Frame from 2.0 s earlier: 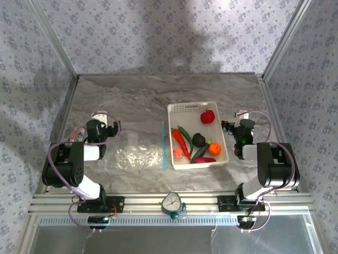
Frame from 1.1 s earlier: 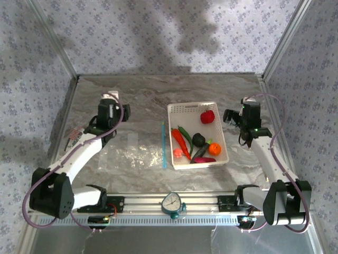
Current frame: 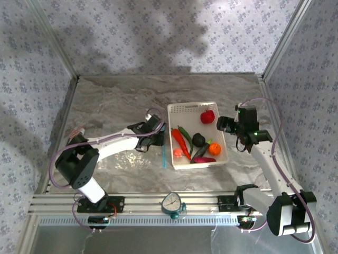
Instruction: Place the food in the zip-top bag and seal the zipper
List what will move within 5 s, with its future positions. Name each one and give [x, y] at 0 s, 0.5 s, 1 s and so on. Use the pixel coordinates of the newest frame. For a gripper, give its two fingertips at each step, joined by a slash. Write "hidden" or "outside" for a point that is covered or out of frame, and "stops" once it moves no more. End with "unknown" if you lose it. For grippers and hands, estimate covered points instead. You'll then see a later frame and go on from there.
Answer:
clear zip-top bag with blue zipper: [133, 146] [133, 146] [133, 146] [132, 145] [132, 141] [135, 132] [141, 129] [144, 128] [146, 127] [151, 125] [150, 123]
robot's left gripper: [147, 136]/[161, 138] [153, 138]/[164, 140] [156, 141]/[165, 142] [161, 141]/[162, 141] [159, 139]/[159, 139] [156, 123]/[156, 123] [158, 121]/[159, 121] [160, 119]/[160, 119] [155, 120]/[156, 120] stops
robot's right gripper: [221, 122]/[238, 125] [221, 121]/[239, 125] [221, 121]/[238, 125] [221, 121]/[238, 125] [221, 121]/[237, 125] [193, 125]/[200, 125] [166, 124]/[171, 124] [162, 124]/[166, 124] [164, 123]/[164, 123] [159, 122]/[159, 122] [160, 122]/[160, 122]

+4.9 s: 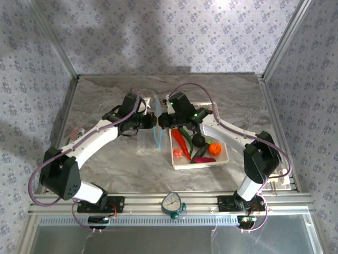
clear zip-top bag with blue zipper: [150, 124] [148, 117] [148, 126] [148, 125] [148, 123] stops
red bell pepper: [208, 117] hidden hidden hidden [208, 117] [208, 117] [207, 117] [202, 115] [199, 113] [188, 105] [166, 112]
robot's left gripper: [156, 121]/[156, 121] [139, 108]/[139, 108] [145, 122]/[145, 122] [155, 115]/[155, 115] [157, 114]/[157, 114] stops
robot's right gripper: [159, 122]/[160, 122] [174, 118]/[174, 118] [174, 119]/[174, 119] [174, 122]/[177, 122] [179, 111]/[192, 111] [199, 118]/[215, 116] [199, 117]/[215, 115] [195, 118]/[210, 117] [197, 116]/[205, 116] [183, 105]/[191, 104] [163, 115]/[170, 114]

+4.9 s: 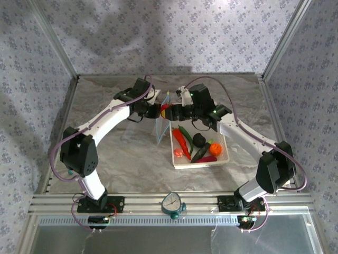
clear zip-top bag with blue zipper: [148, 122] [147, 122] [149, 122] [150, 121] [150, 120] [149, 120] [148, 120] [147, 114] [140, 114] stops
red bell pepper: [167, 111] [164, 117] [165, 122] [160, 125] [155, 129] [155, 129] [155, 129] [153, 126] [132, 127] [132, 122] [133, 119]
robot's left gripper: [159, 114]/[159, 114] [156, 113]/[156, 113] [159, 113]/[159, 113] [160, 112]/[161, 112] [160, 111]/[160, 111] [158, 111]/[159, 111] [156, 111]/[156, 111] [140, 111]/[140, 111] [132, 102]/[133, 102] [144, 108]/[144, 108] [146, 102]/[146, 102]
robot's right gripper: [165, 113]/[172, 112] [161, 119]/[168, 118] [162, 123]/[170, 122] [159, 123]/[172, 121] [164, 118]/[176, 116] [176, 122]/[185, 121] [171, 125]/[173, 125] [155, 112]/[156, 112] [153, 113]/[153, 113] [164, 118]/[165, 118] [172, 122]/[176, 122]

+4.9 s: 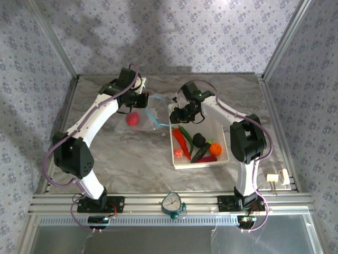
dark avocado: [199, 140] [199, 140] [199, 140] [199, 140] [199, 140] [194, 126] [181, 115] [165, 114] [149, 119] [142, 123] [143, 123]
robot's left gripper: [146, 103]/[146, 103] [148, 101]/[148, 101] [150, 104]/[151, 104] [150, 105]/[151, 105] stops
robot's right gripper: [171, 122]/[174, 122] [175, 117]/[185, 116] [193, 134]/[206, 132] [193, 140]/[206, 138] [194, 141]/[204, 140] [195, 129]/[205, 128] [167, 110]/[176, 108] [157, 115]/[166, 113] [155, 115]/[167, 112] [166, 115]/[178, 112] [193, 135]/[205, 133]

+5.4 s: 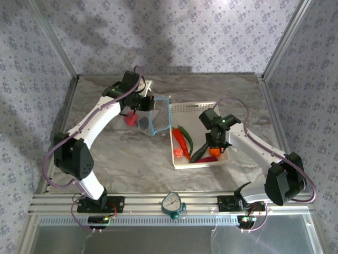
orange fruit: [215, 150] [215, 150] [215, 150] [215, 150] [213, 144] [200, 126] [178, 115] [162, 120] [152, 124] stops
robot's right gripper: [215, 145]/[220, 144] [219, 148]/[223, 147] [218, 147]/[222, 147] [218, 148]/[219, 148] [217, 146]/[217, 146] [207, 125]/[208, 125] [176, 111]/[176, 111] [162, 116]/[163, 116] [158, 118]/[163, 117] [188, 127]/[195, 126] [198, 143]/[205, 143]

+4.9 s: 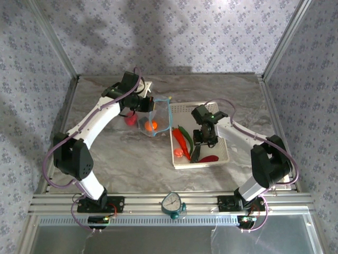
dark eggplant with green stem: [196, 151] [197, 150] [199, 150] [196, 134] [177, 106] [159, 112] [158, 112] [157, 113] stops
green chili pepper: [187, 139] [187, 139] [187, 139] [187, 139] [187, 139] [187, 139] [187, 139] [187, 139] [187, 139] [189, 134] [191, 128]
robot's left gripper: [153, 107]/[153, 107] [152, 107]/[152, 107] [150, 107]/[151, 107] [151, 107]/[151, 107] [152, 104]/[153, 104] [152, 104]/[152, 104] [151, 103]/[151, 103] stops
robot's right gripper: [198, 143]/[204, 143] [196, 142]/[203, 143] [198, 143]/[200, 143] [200, 124]/[201, 124] [181, 96]/[182, 96] [161, 104]/[162, 104] [158, 105]/[165, 105] [169, 107]/[176, 106] [191, 130]/[198, 129] [189, 142]/[194, 141] [190, 143]/[192, 143]

